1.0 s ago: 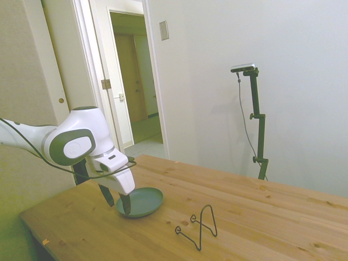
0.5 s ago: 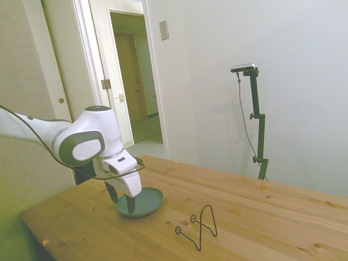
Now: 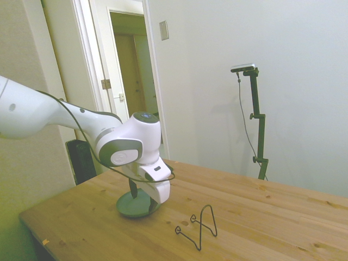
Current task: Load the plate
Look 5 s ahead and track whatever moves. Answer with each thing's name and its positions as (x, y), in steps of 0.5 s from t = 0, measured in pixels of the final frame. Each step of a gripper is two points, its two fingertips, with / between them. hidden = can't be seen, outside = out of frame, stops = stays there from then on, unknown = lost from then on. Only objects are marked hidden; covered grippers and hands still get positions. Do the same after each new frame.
green plate: (140, 202) (140, 202) (140, 202) (140, 202) (140, 202) (139, 202) (141, 200) (149, 194) (169, 195) (189, 192) (196, 191)
gripper: (150, 210)/(136, 197) (160, 213)/(145, 200) (159, 214)/(145, 201) (158, 213)/(144, 200) (158, 213)/(148, 204) (155, 212)/(151, 208) (155, 209)/(155, 209) (158, 192)/(158, 192) (175, 190)/(175, 190) (194, 175)/(194, 175) (196, 171)/(196, 171)

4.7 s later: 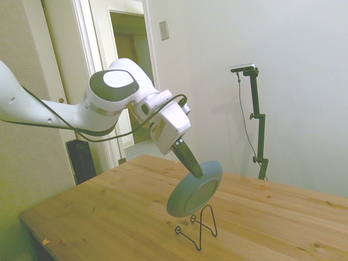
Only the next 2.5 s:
green plate: (195, 189) (197, 192) (199, 195) (201, 198) (200, 203) (199, 204)
gripper: (198, 173)/(198, 173) (195, 166)/(195, 166) (199, 172)/(199, 172) (203, 178)/(203, 178) (202, 183)/(202, 183) (202, 185)/(202, 185)

